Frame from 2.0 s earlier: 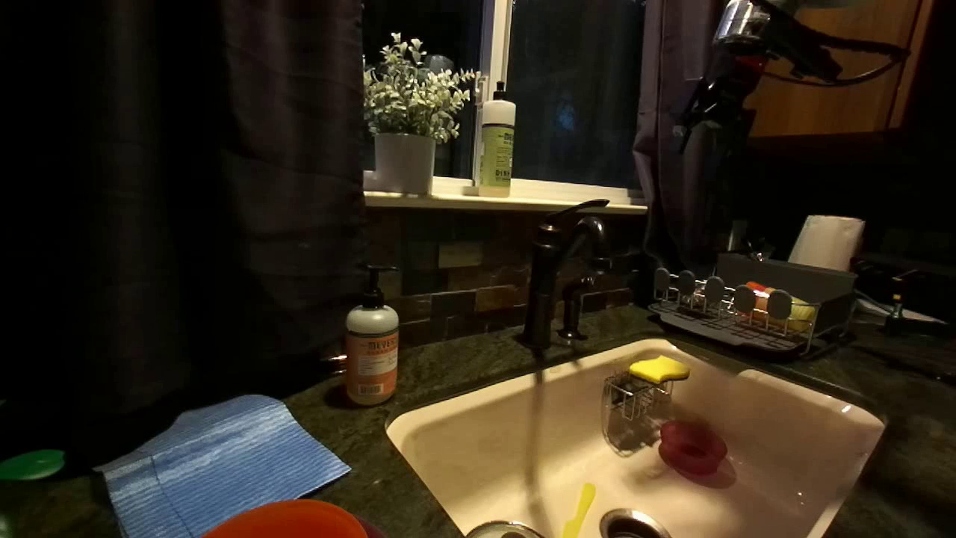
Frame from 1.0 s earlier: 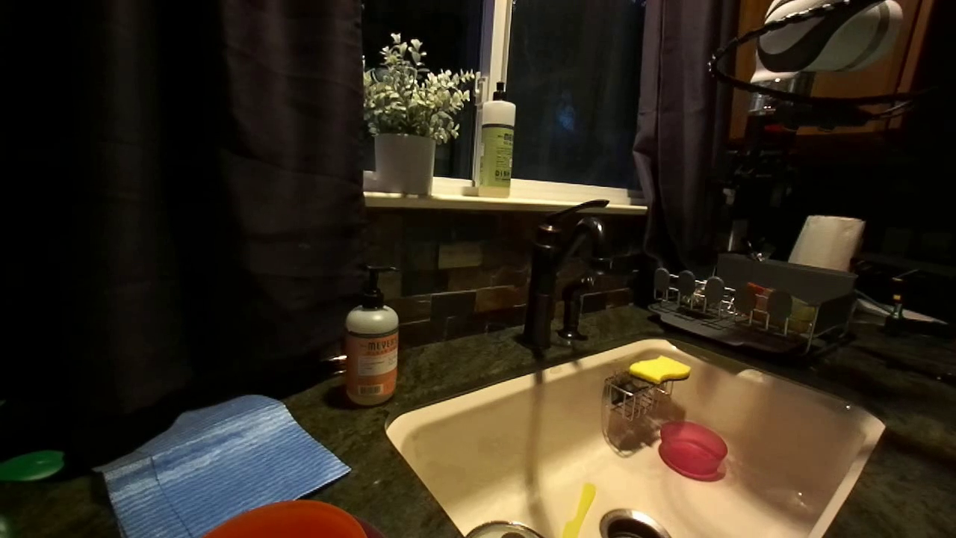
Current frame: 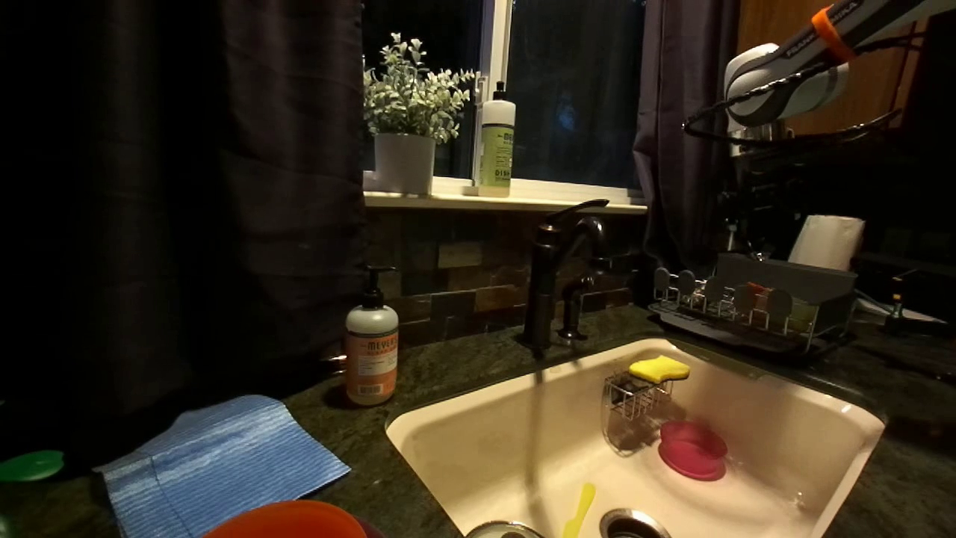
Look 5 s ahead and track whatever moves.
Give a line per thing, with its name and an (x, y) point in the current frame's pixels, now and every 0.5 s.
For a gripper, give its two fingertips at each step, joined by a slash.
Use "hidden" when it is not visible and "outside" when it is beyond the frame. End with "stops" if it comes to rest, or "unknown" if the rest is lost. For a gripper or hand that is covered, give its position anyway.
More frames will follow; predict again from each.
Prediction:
gripper: (791, 232)/(743, 242) (794, 242)/(748, 253) (797, 248)/(752, 259) (799, 261)/(754, 269) (800, 270)/(754, 277) (798, 275)/(753, 282) (794, 275)/(749, 281) (788, 278)/(743, 283) (800, 281)/(755, 290) (807, 276)/(773, 286) (803, 281)/(791, 286)

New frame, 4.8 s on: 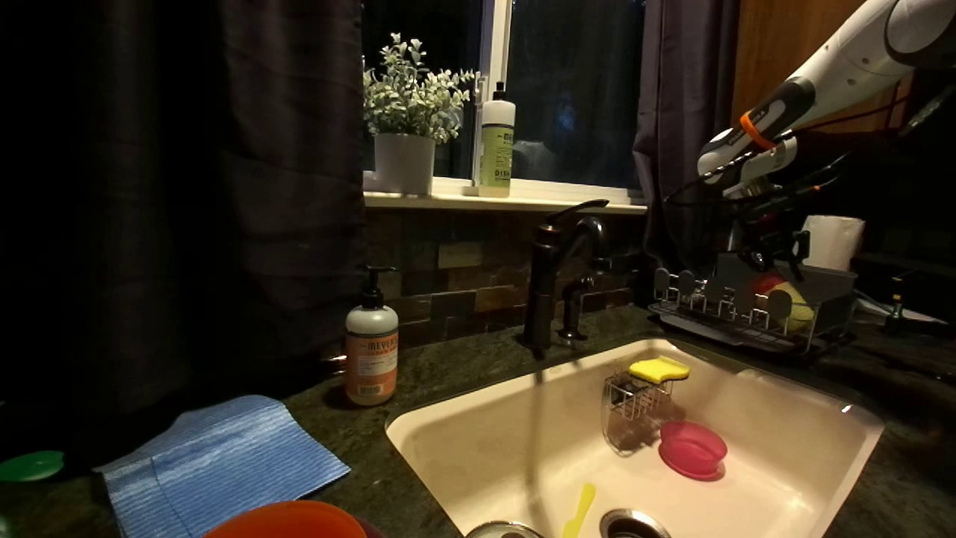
orange plastic cup: (777, 293) (775, 284) (772, 275) (757, 249) (742, 223) (752, 238) (754, 239) (742, 260) (735, 303) (726, 338) (721, 349)
pink plastic cup: (783, 299) (780, 291) (777, 282) (760, 256) (744, 230) (754, 247) (756, 248) (742, 269) (736, 314) (727, 349) (723, 360)
yellow plastic cup: (790, 305) (786, 297) (781, 290) (764, 265) (747, 239) (757, 257) (757, 260) (744, 281) (737, 326) (729, 362) (724, 373)
gripper: (804, 280)/(786, 286) (803, 281)/(798, 283) (795, 267)/(791, 269) (768, 235)/(764, 236) (762, 215)/(759, 216) (773, 232)/(769, 233) (774, 232)/(770, 233) (757, 251)/(754, 252) (752, 295)/(750, 297) (736, 330)/(734, 331) (733, 336)/(731, 337)

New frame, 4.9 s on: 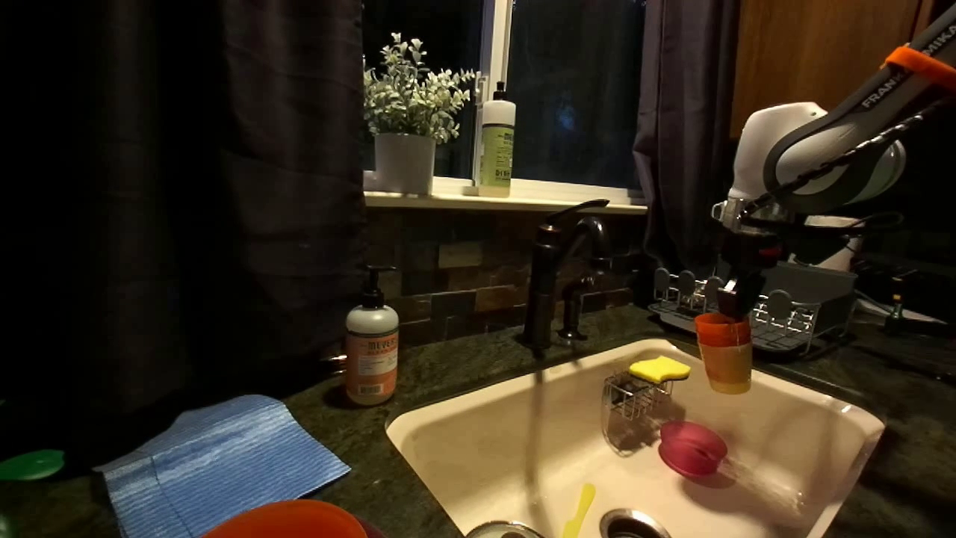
orange plastic cup: (724, 342) (712, 368) (684, 389) (676, 419) (666, 426) (658, 444) (653, 447) (663, 450) (660, 451) (654, 450) (647, 448)
pink plastic cup: (726, 353) (714, 378) (684, 398) (676, 429) (665, 435) (658, 454) (653, 457) (662, 459) (660, 460) (654, 459) (647, 457)
yellow plastic cup: (727, 366) (715, 391) (684, 411) (676, 443) (665, 448) (658, 468) (653, 471) (659, 472) (657, 474) (652, 472) (647, 470)
gripper: (733, 333)/(731, 335) (721, 358)/(719, 359) (691, 378)/(689, 380) (683, 409)/(682, 411) (672, 415)/(671, 417) (665, 433)/(663, 435) (658, 435)/(657, 437) (664, 435)/(660, 441) (670, 423)/(658, 441) (660, 417)/(646, 437) (654, 425)/(646, 434)

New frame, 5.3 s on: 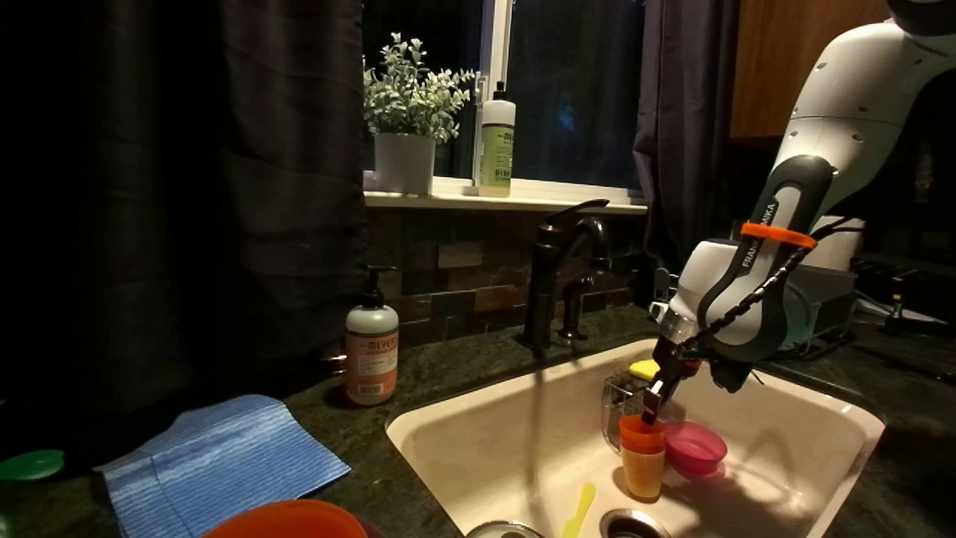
orange plastic cup: (642, 447) (634, 442) (629, 438) (638, 431) (643, 416) (648, 406) (666, 405) (684, 405) (701, 428) (701, 450) (701, 457)
gripper: (648, 421)/(647, 422) (643, 411)/(643, 412) (635, 411)/(635, 412) (646, 405)/(645, 405) (649, 389)/(648, 390) (654, 378)/(654, 379) (669, 361)/(668, 362) (692, 380)/(692, 381) (706, 402)/(705, 403) (705, 422)/(704, 423) (704, 423)/(704, 424)

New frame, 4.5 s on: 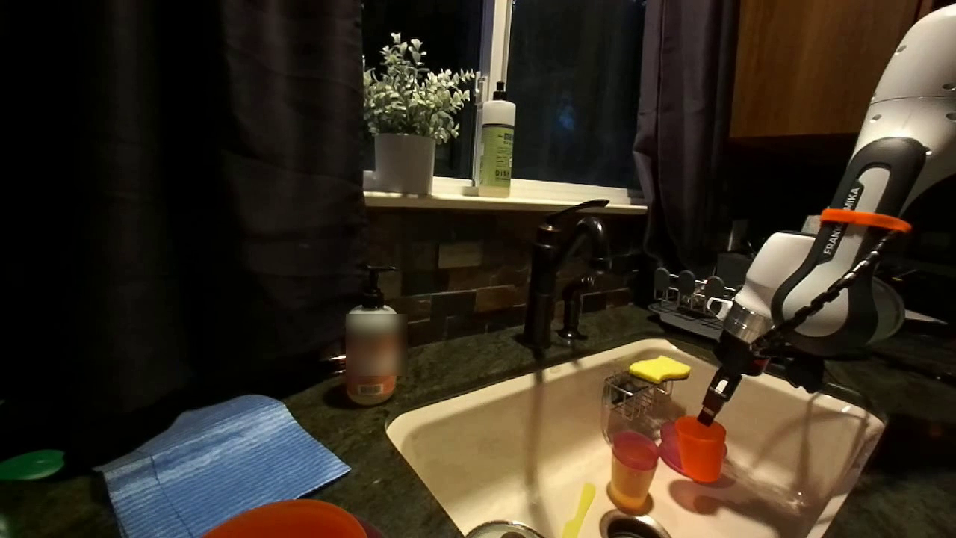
orange plastic cup: (701, 450) (701, 456) (702, 462) (705, 474) stops
gripper: (704, 421)/(704, 422) (705, 422)/(705, 423) (703, 433)/(703, 434) (706, 445)/(706, 446) (706, 442)/(703, 453) (697, 417)/(689, 439) (672, 419)/(658, 436) (669, 419)/(650, 432) (666, 425)/(643, 436) (657, 434)/(639, 441) (652, 443)/(648, 445)

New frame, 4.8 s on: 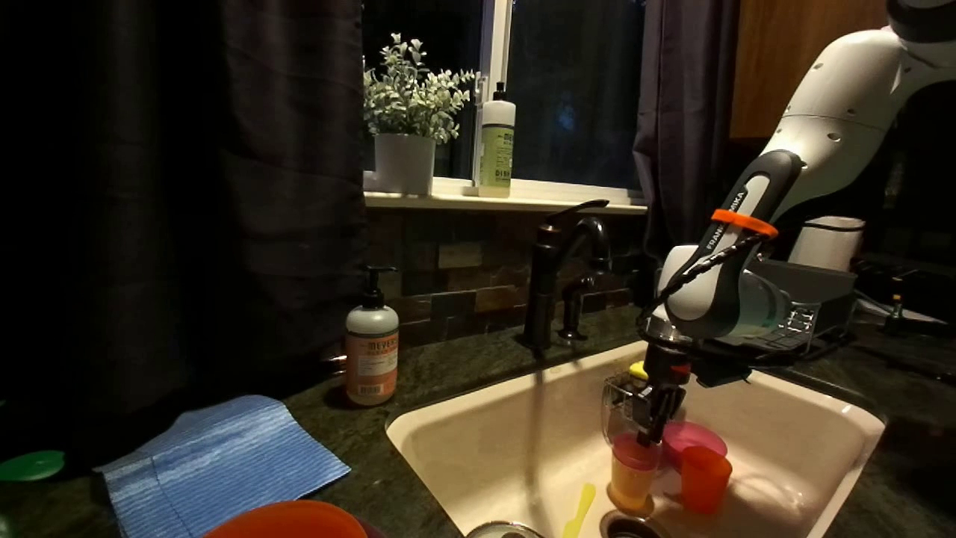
pink plastic cup: (633, 466) (630, 460) (626, 453) (638, 451) (639, 444) (634, 435) (630, 436) (636, 426) (633, 419) (629, 413) (624, 407)
yellow plastic cup: (632, 480) (627, 473) (623, 466) (636, 463) (638, 456) (633, 447) (628, 448) (635, 436) (631, 431) (628, 423) (623, 417)
gripper: (654, 440)/(644, 444) (648, 441)/(646, 442) (640, 433)/(639, 434) (652, 429)/(651, 430) (653, 421)/(652, 421) (649, 415)/(648, 415) (644, 416)/(643, 417) (651, 407)/(650, 407) (649, 402)/(648, 402) (647, 395)/(646, 395) (641, 386)/(640, 386)

